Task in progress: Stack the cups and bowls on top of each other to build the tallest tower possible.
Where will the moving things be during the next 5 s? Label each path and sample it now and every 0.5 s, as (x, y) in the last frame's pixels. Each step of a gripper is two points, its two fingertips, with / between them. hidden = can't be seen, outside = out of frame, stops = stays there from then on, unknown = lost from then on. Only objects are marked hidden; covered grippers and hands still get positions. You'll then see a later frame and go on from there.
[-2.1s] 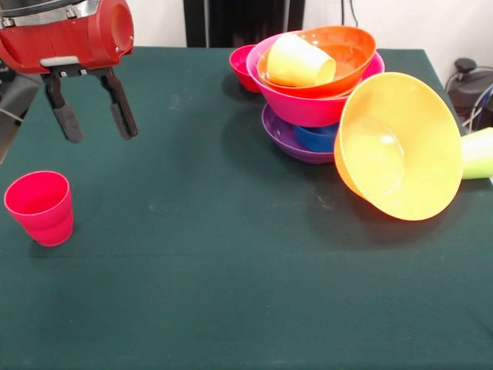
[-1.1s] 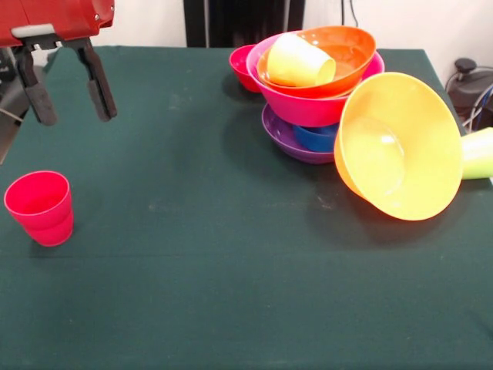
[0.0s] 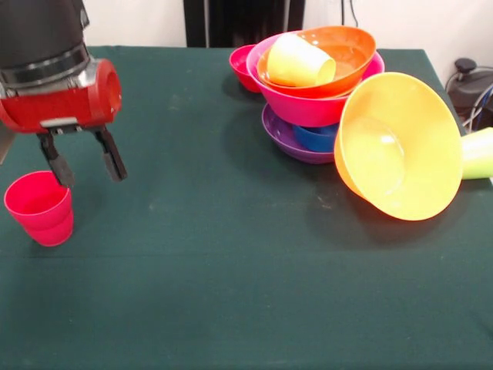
gripper: (116, 180)/(79, 184) (108, 198)/(73, 203) (85, 191)/(47, 196) (48, 167)/(5, 172) (54, 160)/(12, 165) (93, 159)/(54, 165) (101, 157)/(64, 162) (80, 158)/(42, 162) (81, 162)/(45, 167) (104, 182)/(70, 187) (122, 199)/(91, 204)

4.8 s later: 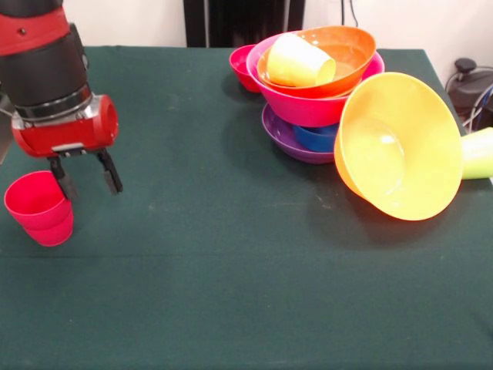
gripper: (115, 193)/(83, 198) (127, 206)/(97, 211) (122, 203)/(92, 208) (93, 185)/(59, 189) (52, 166)/(14, 169) (55, 172)/(20, 175) (57, 177)/(24, 180) (59, 179)/(27, 182) (73, 187)/(43, 190) (82, 193)/(53, 196) (93, 196)/(65, 199)

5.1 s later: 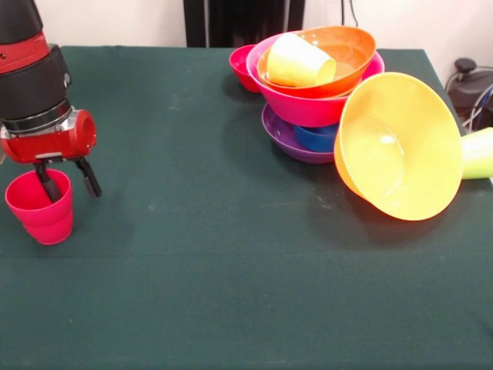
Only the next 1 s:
gripper: (94, 196)/(66, 200) (93, 200)/(65, 203) (71, 206)/(67, 206)

